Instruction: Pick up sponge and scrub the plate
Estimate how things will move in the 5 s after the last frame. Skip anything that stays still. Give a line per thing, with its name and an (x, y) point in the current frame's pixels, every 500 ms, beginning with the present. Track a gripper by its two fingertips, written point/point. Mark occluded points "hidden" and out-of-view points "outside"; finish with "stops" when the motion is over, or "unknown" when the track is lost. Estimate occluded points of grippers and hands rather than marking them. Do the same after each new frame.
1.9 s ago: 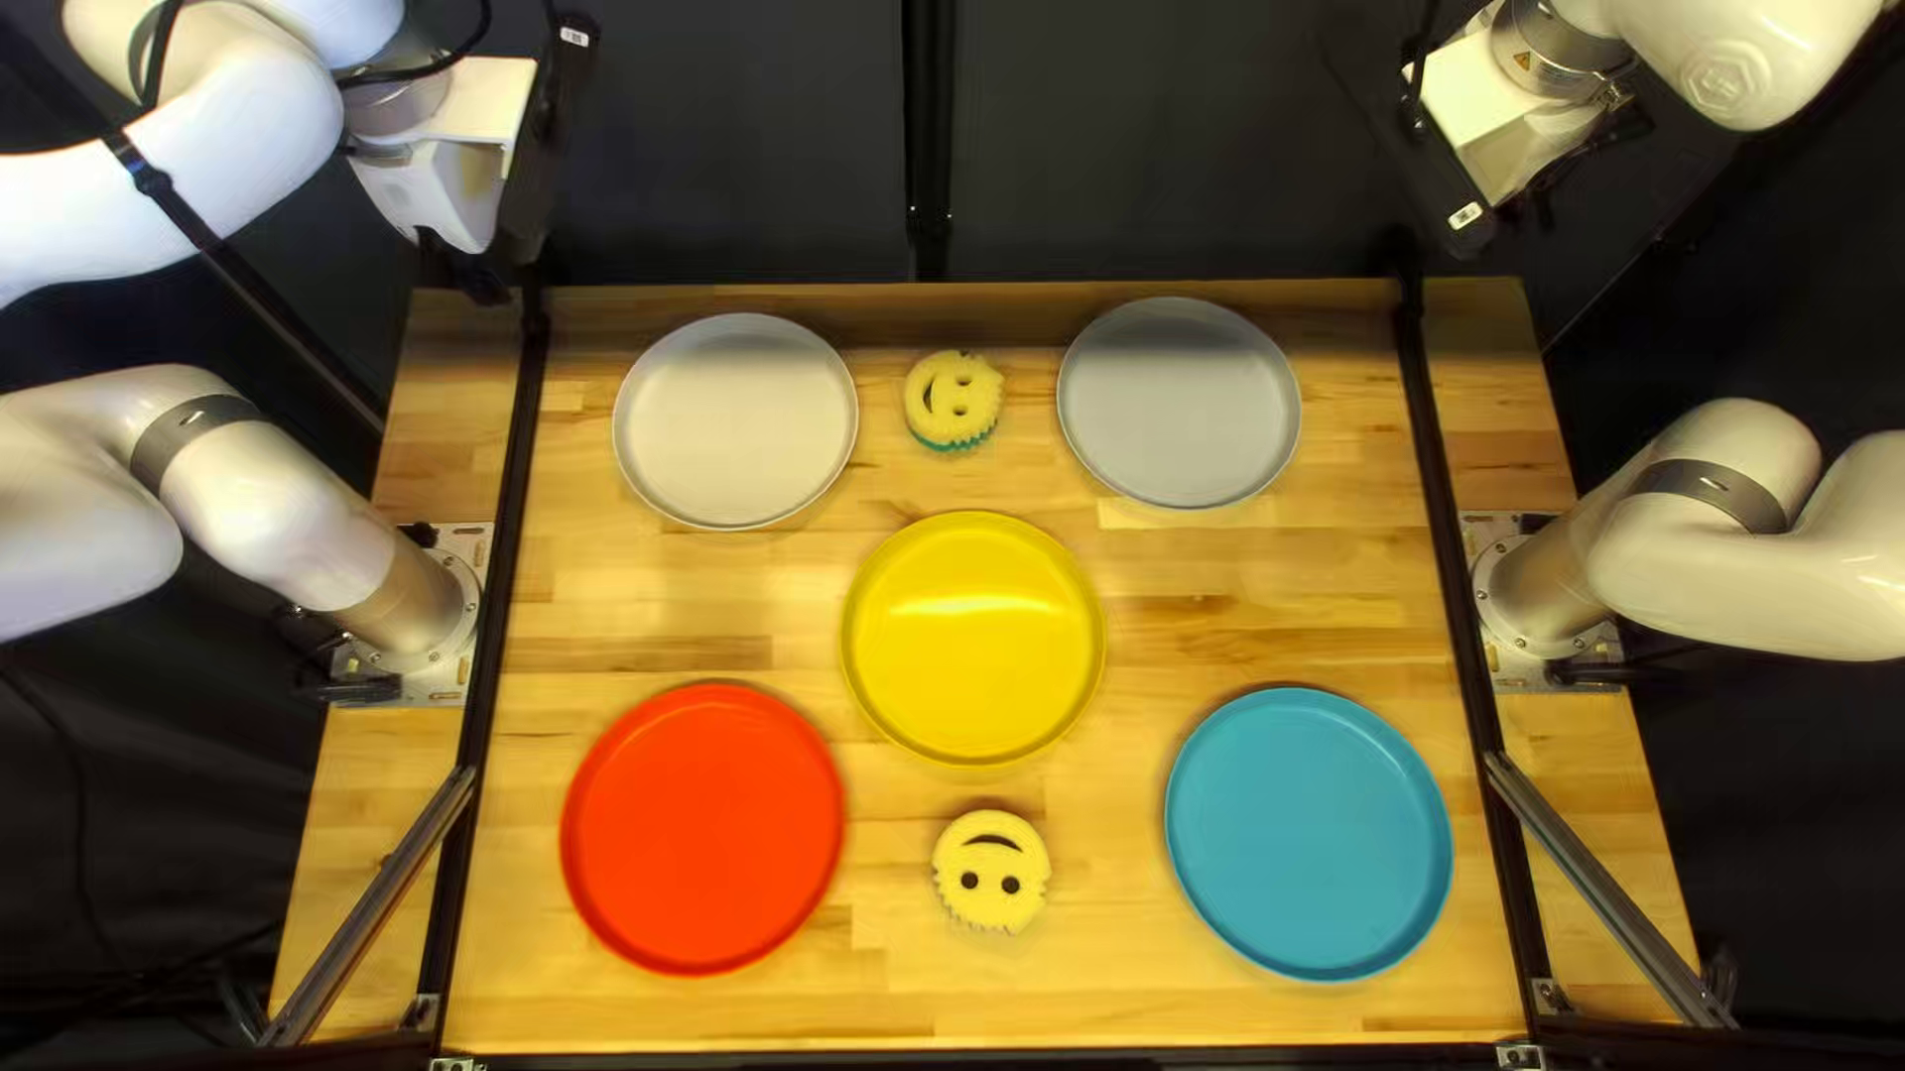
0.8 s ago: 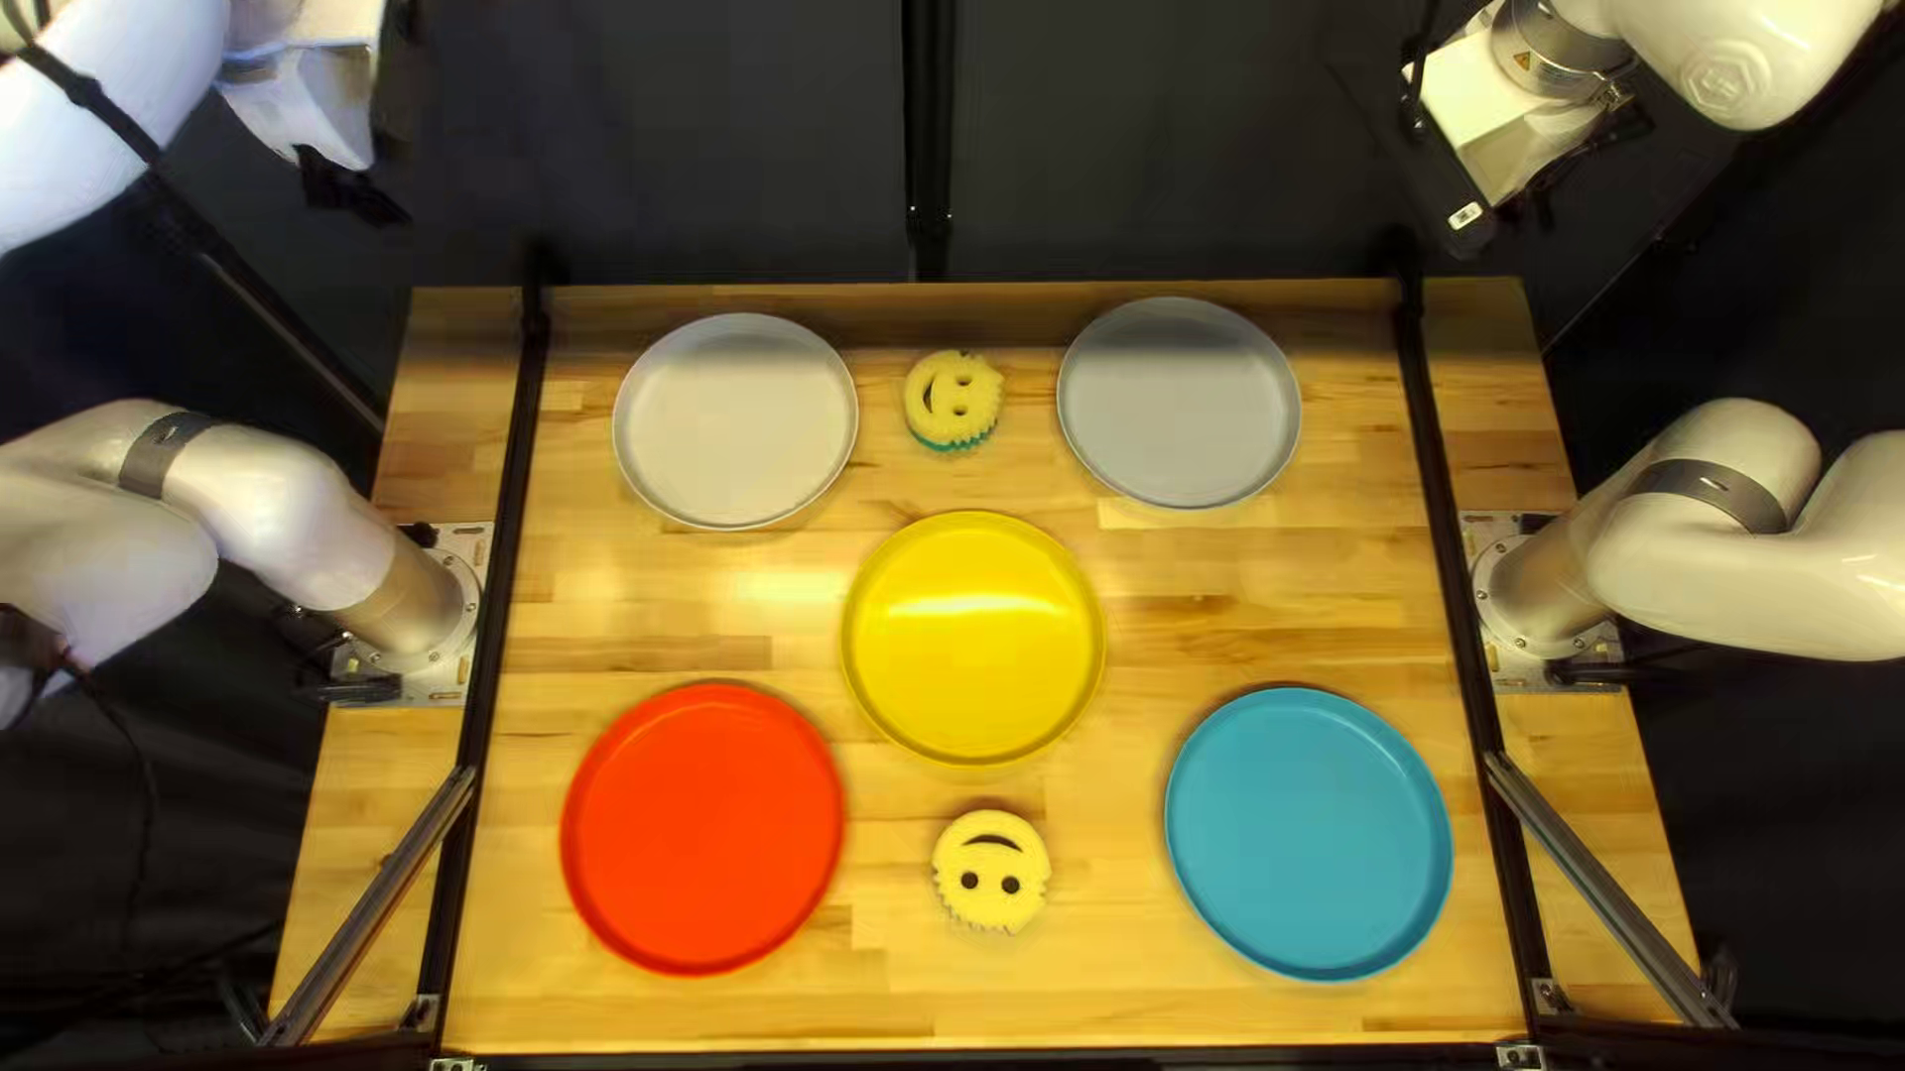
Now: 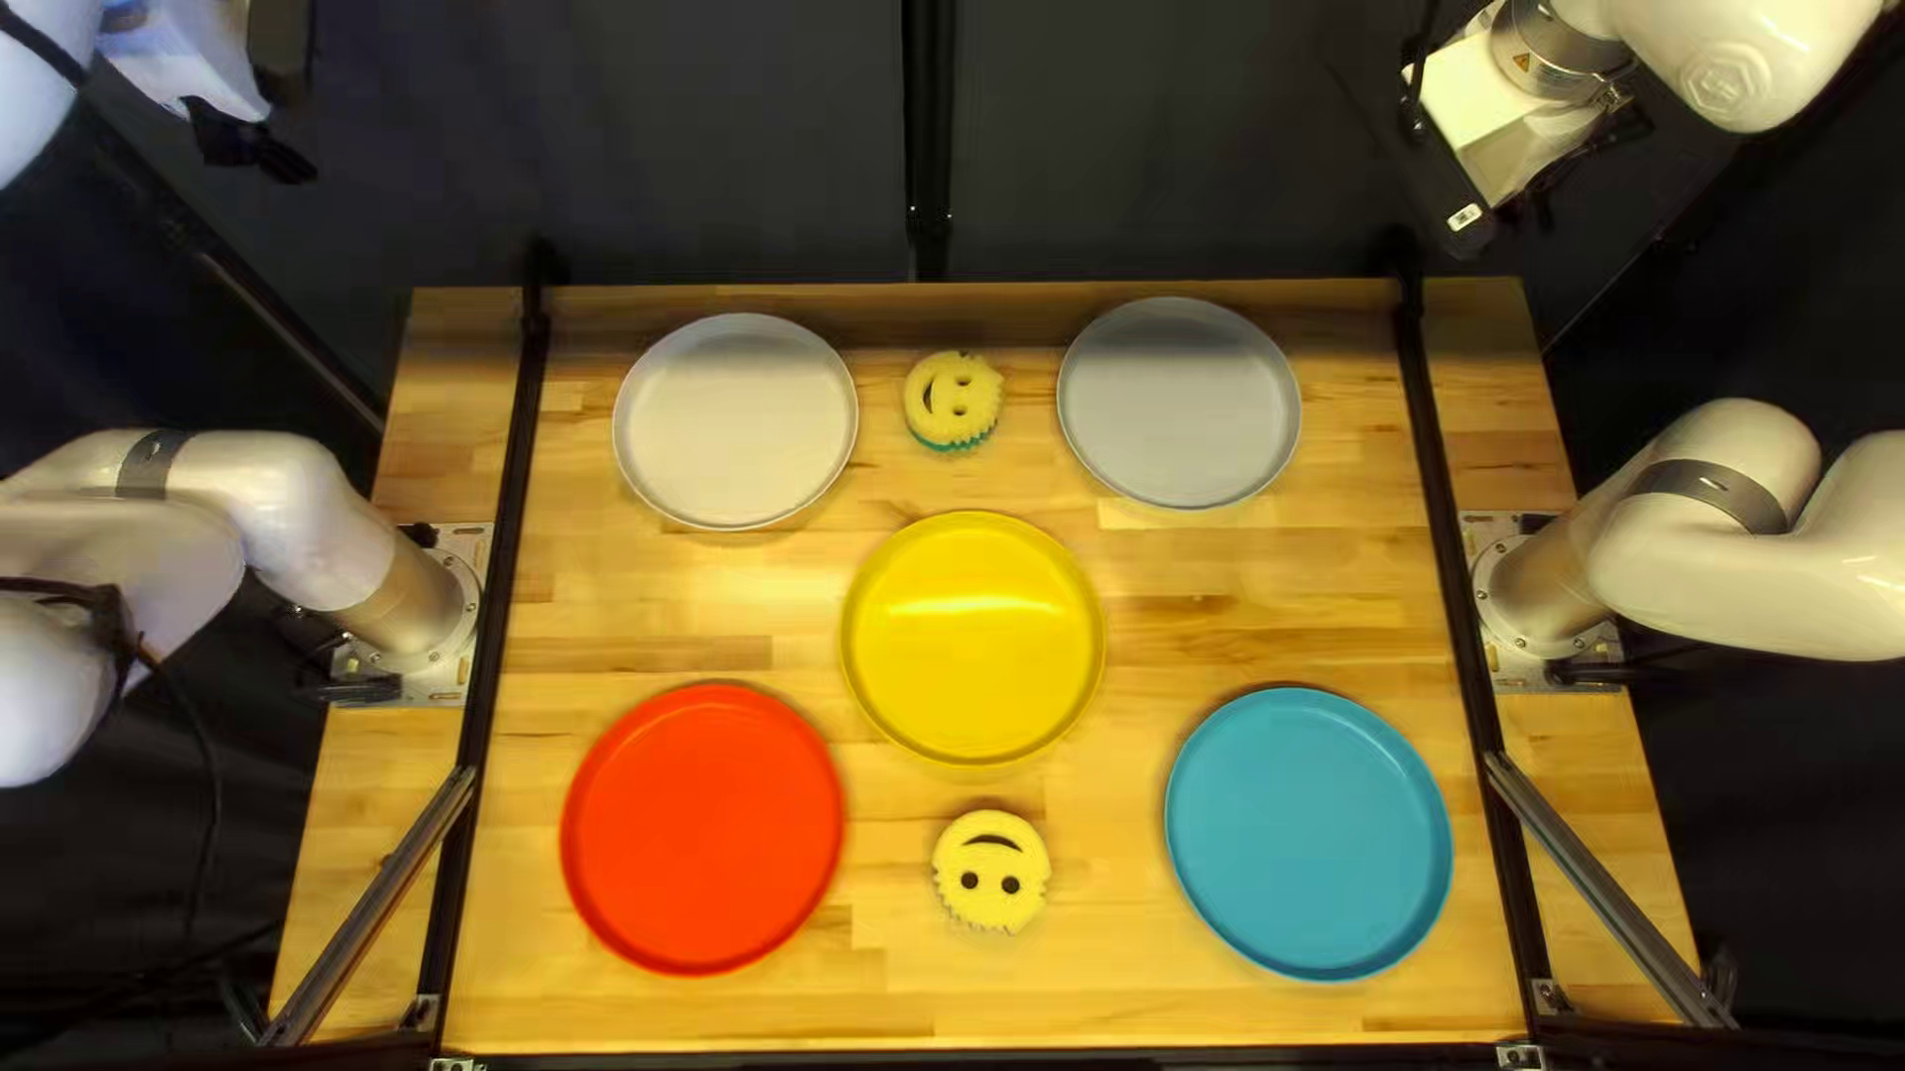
robot's right gripper: (1463, 238)/(1400, 145) (1274, 295)/(1217, 209) (1190, 298)/(1127, 219) (1154, 325)/(1091, 251) (1068, 364)/(999, 300) (1047, 402)/(977, 343) (1041, 425)/(973, 368) (1041, 428)/(974, 371) (1032, 441)/(965, 388) (1003, 405)/(985, 390) (993, 398)/(993, 398)

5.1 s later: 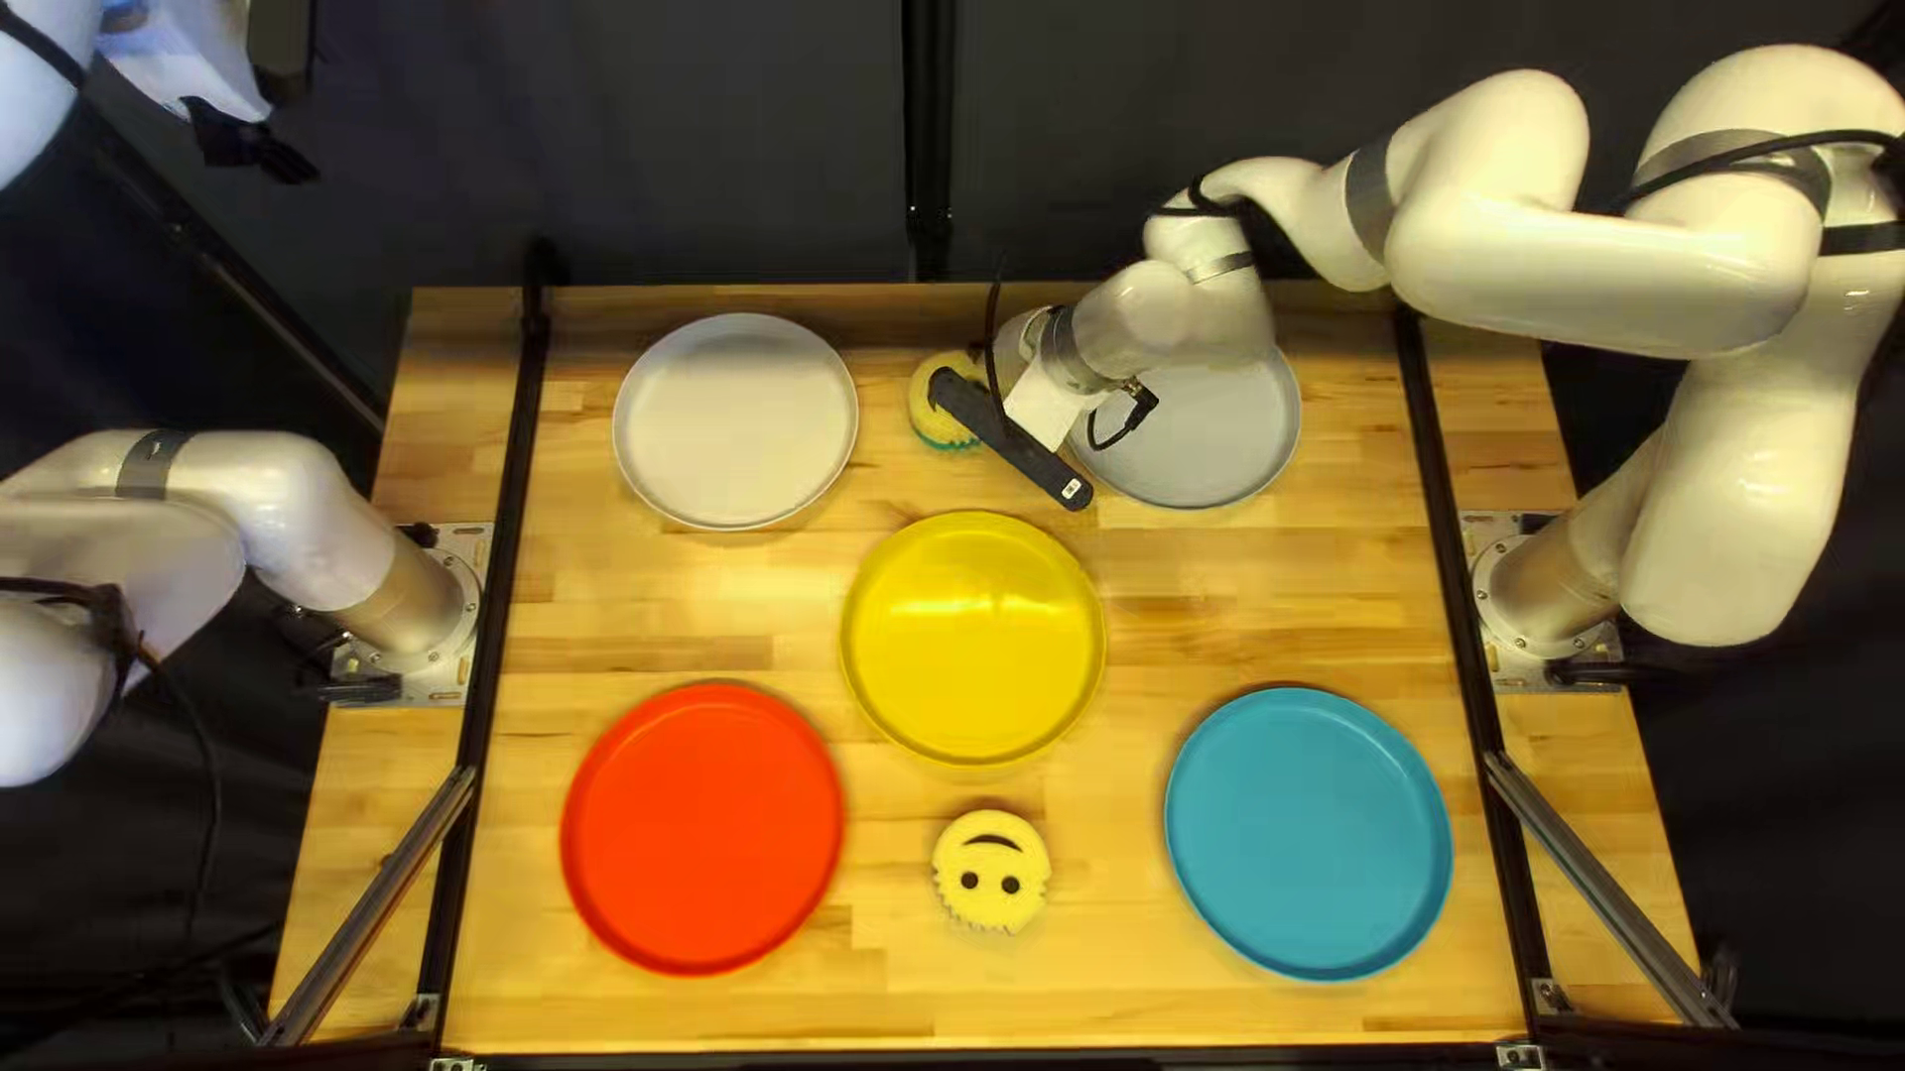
yellow and green smiley sponge: (956, 402) (956, 390) (1051, 363) (1108, 405) (1124, 418) (1120, 406) (1119, 369) (1127, 379) (1154, 423) (1169, 432) (1168, 391)
robot's right gripper: (993, 399)/(993, 399) (994, 388)/(994, 388) (1096, 363)/(1096, 363) (1153, 409)/(1153, 409) (1175, 428)/(1175, 428) (1165, 413)/(1165, 413) (1158, 371)/(1158, 371) (1169, 380)/(1169, 380) (1197, 429)/(1197, 429) (1215, 444)/(1215, 444) (1208, 392)/(1208, 392)

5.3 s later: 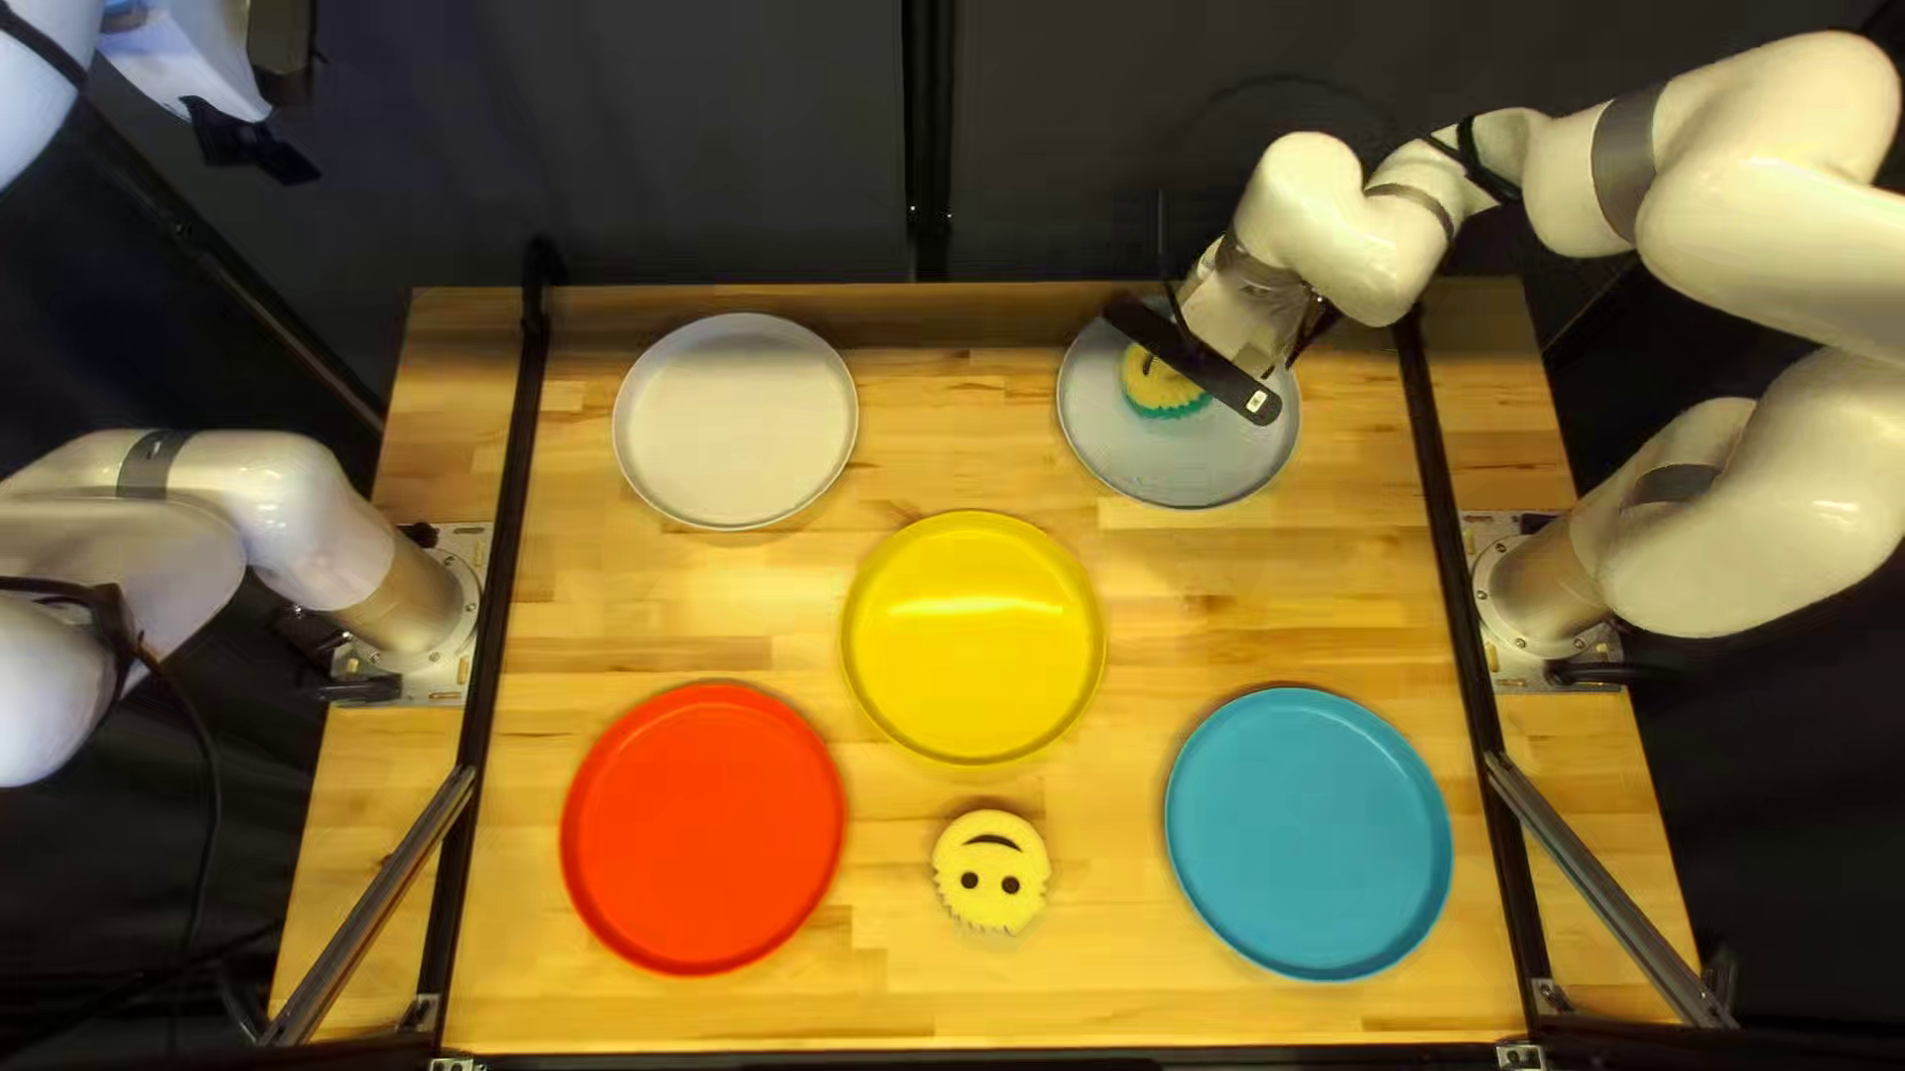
yellow and green smiley sponge: (1167, 369) (1170, 409) (1189, 449) (1208, 435) (1214, 413) (1219, 390) (1218, 421) (1206, 431) (1187, 393) (1165, 384) (1138, 475)
robot's right gripper: (1207, 372)/(1207, 372) (1212, 408)/(1212, 408) (1232, 454)/(1232, 454) (1252, 444)/(1252, 444) (1256, 398)/(1256, 398) (1259, 379)/(1259, 379) (1259, 435)/(1259, 435) (1253, 452)/(1253, 452) (1232, 388)/(1232, 388) (1208, 379)/(1208, 379) (1185, 465)/(1185, 465)

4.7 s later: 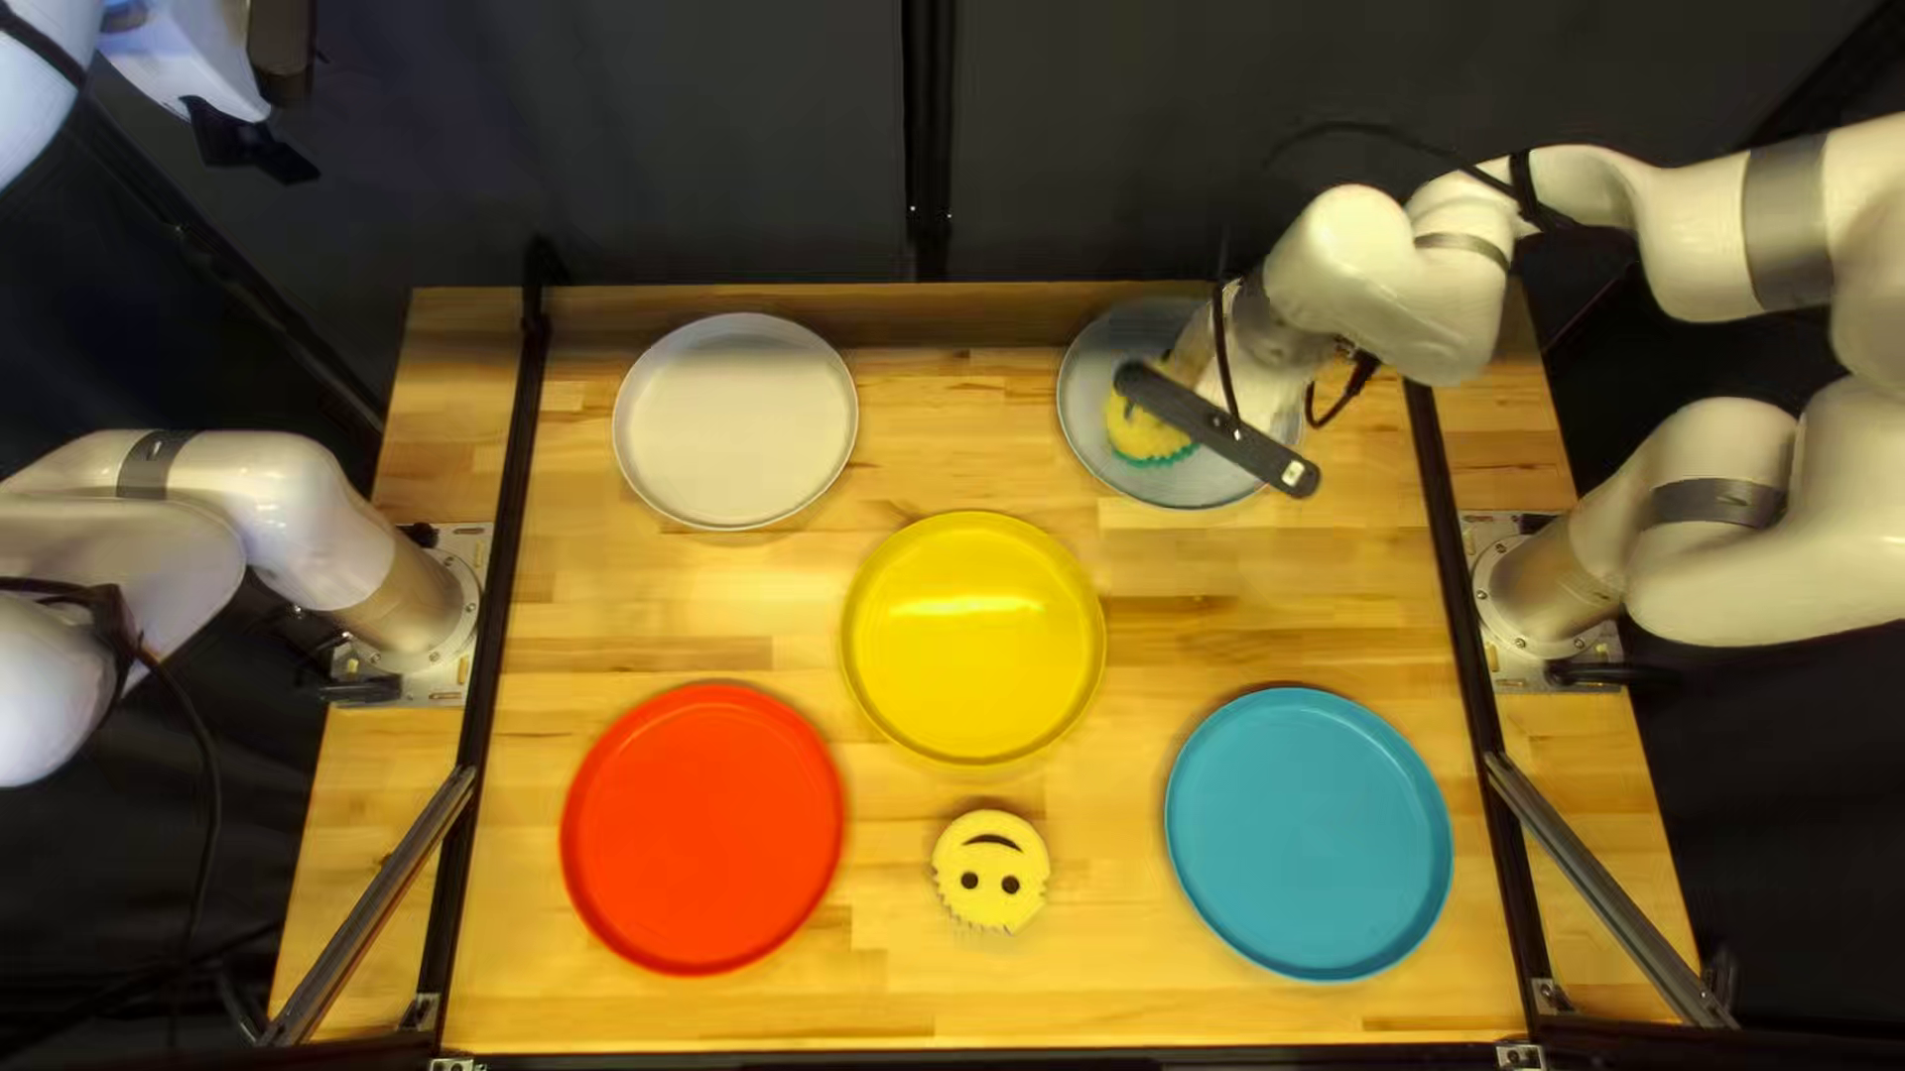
yellow and green smiley sponge: (1155, 411) (1133, 491) (1123, 501) (1118, 582) (1142, 677) (1175, 714) (1205, 749) (1236, 783) (1248, 801) (1255, 806) (1283, 814)
robot's right gripper: (1197, 408)/(1197, 408) (1174, 471)/(1174, 471) (1172, 470)/(1172, 470) (1151, 560)/(1151, 560) (1181, 653)/(1181, 653) (1192, 659)/(1192, 659) (1210, 697)/(1210, 697) (1242, 738)/(1242, 738) (1244, 756)/(1244, 756) (1253, 767)/(1253, 767) (1280, 784)/(1280, 784)

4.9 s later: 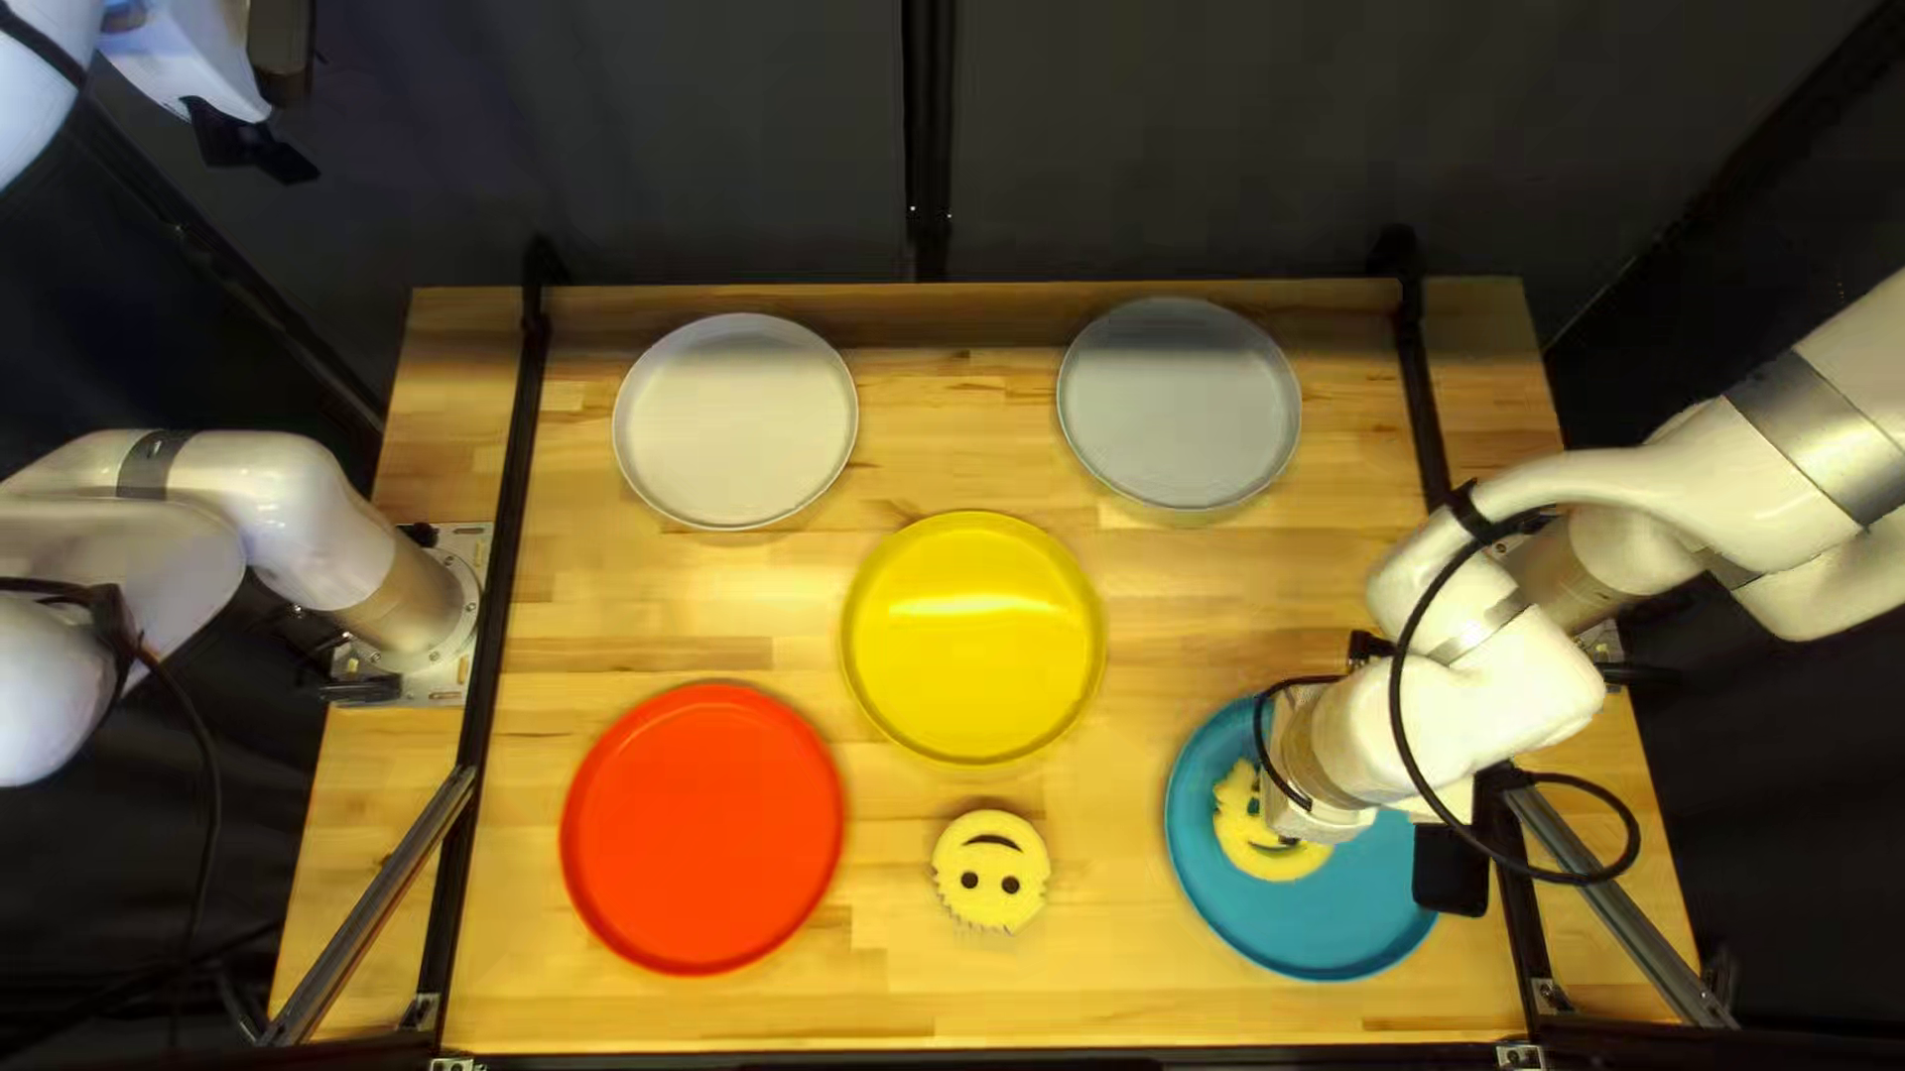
yellow and green smiley sponge: (1274, 818) (1314, 801) (1332, 773) (1308, 765) (1300, 782) (1292, 800) (1289, 817) (1298, 861) (1305, 883) (1305, 838) (1307, 827)
robot's right gripper: (1274, 776)/(1274, 776) (1317, 763)/(1317, 763) (1334, 733)/(1334, 733) (1307, 725)/(1307, 725) (1306, 732)/(1306, 732) (1292, 756)/(1292, 756) (1291, 769)/(1291, 769) (1298, 822)/(1298, 822) (1304, 853)/(1304, 853) (1301, 800)/(1301, 800) (1302, 748)/(1302, 748)

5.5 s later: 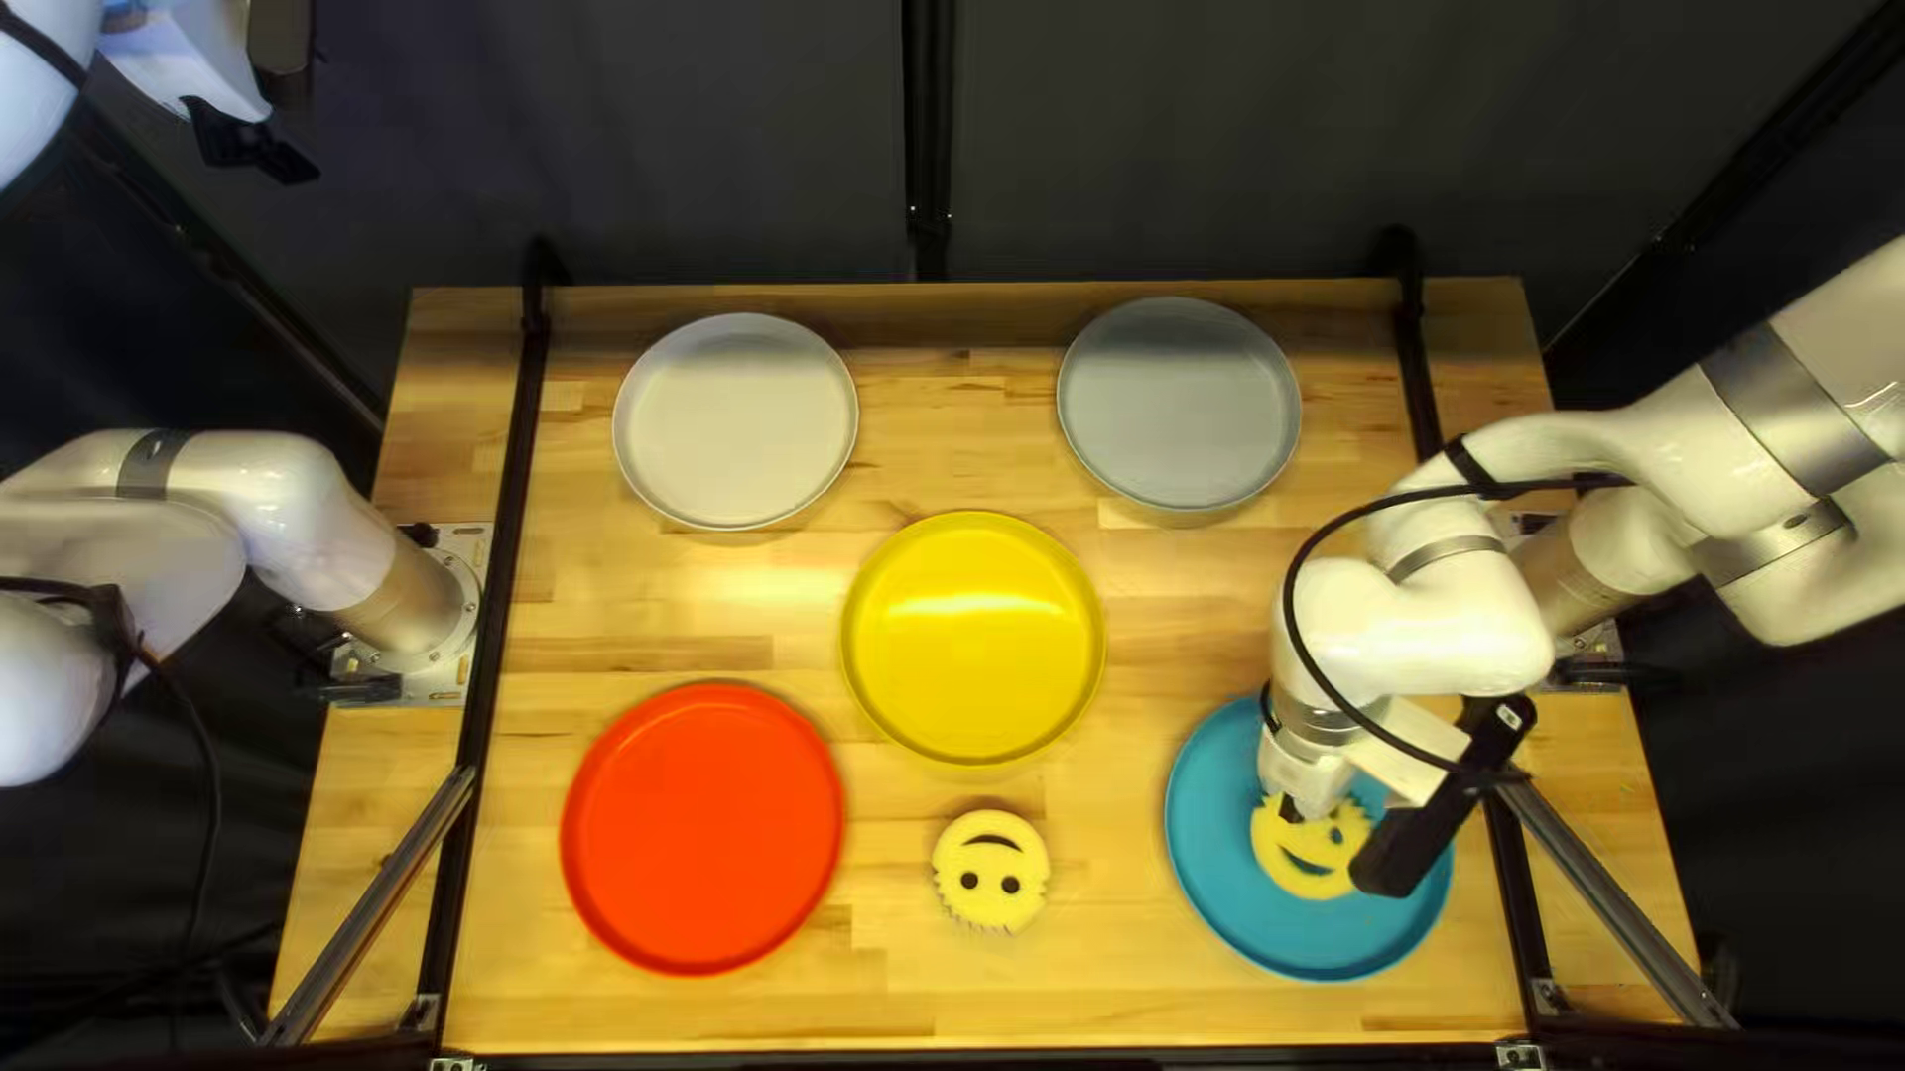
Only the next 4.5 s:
yellow and green smiley sponge: (1313, 839) (1320, 855) (1328, 872) (1328, 839) (1328, 806) (1321, 777) (1288, 777) (1266, 838) (1277, 901) (1265, 817)
robot's right gripper: (1326, 792)/(1326, 792) (1340, 810)/(1340, 810) (1343, 825)/(1343, 825) (1359, 764)/(1359, 764) (1359, 720)/(1359, 720) (1338, 740)/(1338, 740) (1308, 730)/(1308, 730) (1284, 799)/(1284, 799) (1295, 855)/(1295, 855) (1283, 780)/(1283, 780)

